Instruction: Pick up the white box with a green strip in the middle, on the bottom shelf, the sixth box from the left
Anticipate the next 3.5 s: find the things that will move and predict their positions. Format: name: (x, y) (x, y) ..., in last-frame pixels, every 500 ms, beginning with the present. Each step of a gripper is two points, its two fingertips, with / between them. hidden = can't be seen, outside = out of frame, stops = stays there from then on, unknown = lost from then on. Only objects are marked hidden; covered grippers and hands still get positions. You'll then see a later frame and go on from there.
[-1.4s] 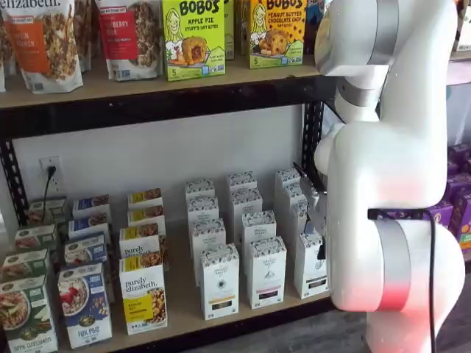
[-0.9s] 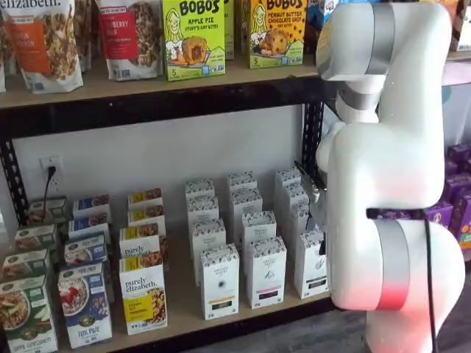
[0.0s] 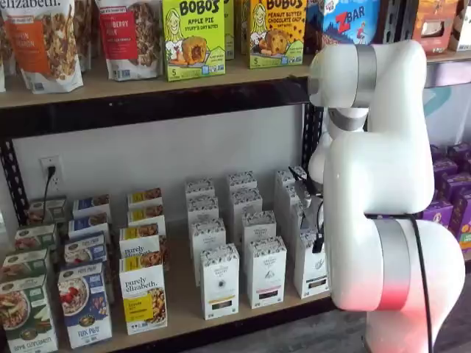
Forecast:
white box with green strip: (312, 264) (312, 264) (312, 264) (313, 265) (313, 265) (313, 266) (315, 274) (317, 282)
robot gripper: (316, 253)/(337, 248) (317, 259)/(338, 253) (317, 262)/(337, 256) (317, 262)/(335, 257) (317, 262)/(334, 257) (316, 263)/(334, 258) (318, 270)/(336, 265) (320, 277)/(339, 271)

